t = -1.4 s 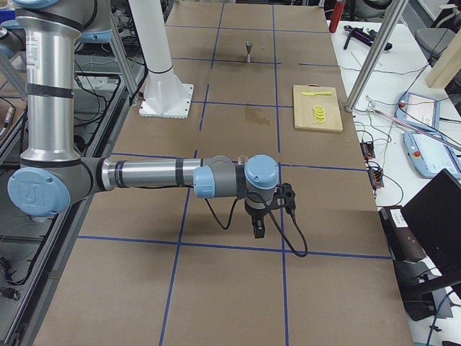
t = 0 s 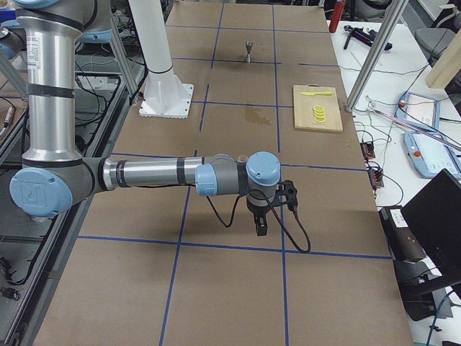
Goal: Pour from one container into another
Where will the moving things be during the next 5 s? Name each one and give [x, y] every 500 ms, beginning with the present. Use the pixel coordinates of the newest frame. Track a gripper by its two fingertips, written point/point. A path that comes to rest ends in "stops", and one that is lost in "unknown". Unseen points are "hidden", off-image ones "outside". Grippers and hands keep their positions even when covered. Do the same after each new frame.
robot's left gripper: outside outside/[259, 0] [264, 11]/[261, 15] [266, 23]/[263, 28] [258, 34]/[257, 40] [253, 33]/[253, 40] [249, 35]/[249, 43] [247, 40]/[247, 48] [248, 46]/[247, 54] stops

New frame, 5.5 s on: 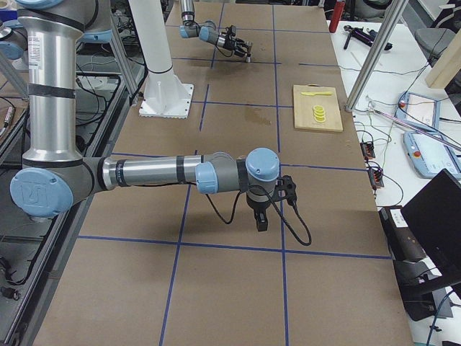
robot's right gripper: [255, 202]/[260, 227] [255, 203]/[260, 227] [255, 203]/[260, 227] [255, 203]/[260, 227] [255, 204]/[260, 228] [255, 204]/[259, 228] [255, 204]/[259, 228] [255, 198]/[260, 222] [251, 173]/[256, 195] [249, 155]/[252, 176] [245, 150]/[248, 169]

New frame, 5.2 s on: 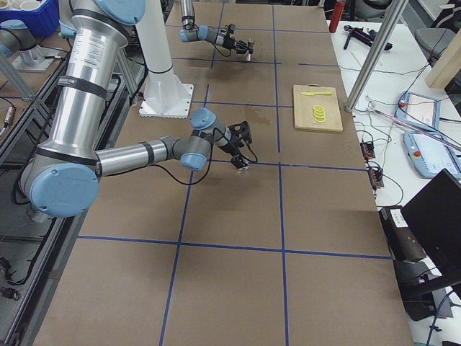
robot's right gripper: [243, 148]/[246, 165] [236, 143]/[238, 159] [232, 146]/[233, 160] [232, 150]/[233, 164] [233, 154]/[233, 167] [233, 152]/[233, 166] [237, 156]/[237, 170] [241, 157]/[240, 171] [243, 157]/[243, 171] stops

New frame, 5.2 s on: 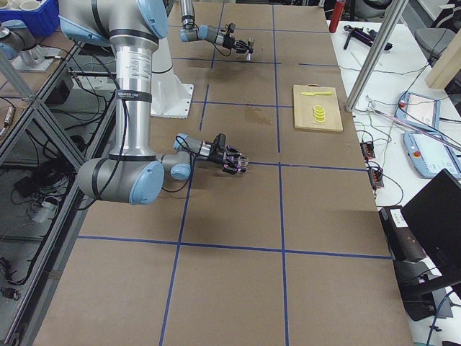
steel jigger: [249, 50] [249, 50] [249, 50] [248, 57] [247, 64] [246, 70] [246, 76] [246, 80] [246, 83] stops
small clear glass cup: [243, 164] [244, 160] [245, 156] [248, 131] [252, 106] [253, 91] [252, 80] [253, 73] [255, 69] stops
robot's left gripper: [253, 51]/[253, 52] [253, 51]/[253, 52] [253, 51]/[253, 53] [253, 55]/[252, 57] [250, 67]/[250, 69] [250, 71]/[249, 73] [249, 77]/[248, 79] [250, 82]/[249, 85] [250, 85]/[249, 88] stops
robot's right gripper: [246, 160]/[246, 171] [247, 160]/[247, 168] [251, 150]/[252, 158] [255, 131]/[256, 138] [256, 107]/[257, 114] [256, 90]/[258, 96] [255, 81]/[257, 87] [255, 76]/[257, 81] [258, 71]/[260, 76] stops

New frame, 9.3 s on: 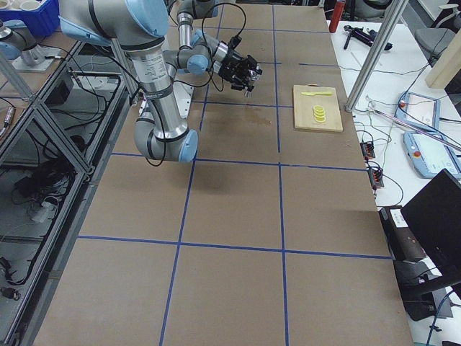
steel jigger: [249, 86] [249, 86] [249, 86] [249, 86] [249, 86] [250, 83] [252, 78] [255, 72] [254, 66] [254, 58] [252, 54]
small clear glass cup: [256, 71] [256, 71] [257, 70] [257, 70] [257, 69] [256, 70] [255, 72] [254, 73] [258, 93] [262, 116] [263, 123]
robot's left gripper: [254, 89]/[252, 91] [253, 89]/[252, 92] [253, 89]/[252, 92] [253, 89]/[252, 91] [253, 89]/[252, 91] [253, 88]/[252, 91] [256, 84]/[254, 86] [259, 76]/[257, 78] [259, 68]/[257, 70] [257, 60]/[255, 62] [255, 53]/[253, 55]
robot's right gripper: [257, 79]/[262, 74] [257, 76]/[262, 71] [257, 76]/[263, 70] [258, 76]/[263, 69] [258, 76]/[263, 69] [257, 76]/[262, 71] [257, 71]/[261, 69] [256, 75]/[259, 77] [261, 100]/[264, 103] [267, 122]/[270, 127] [267, 129]/[270, 135]

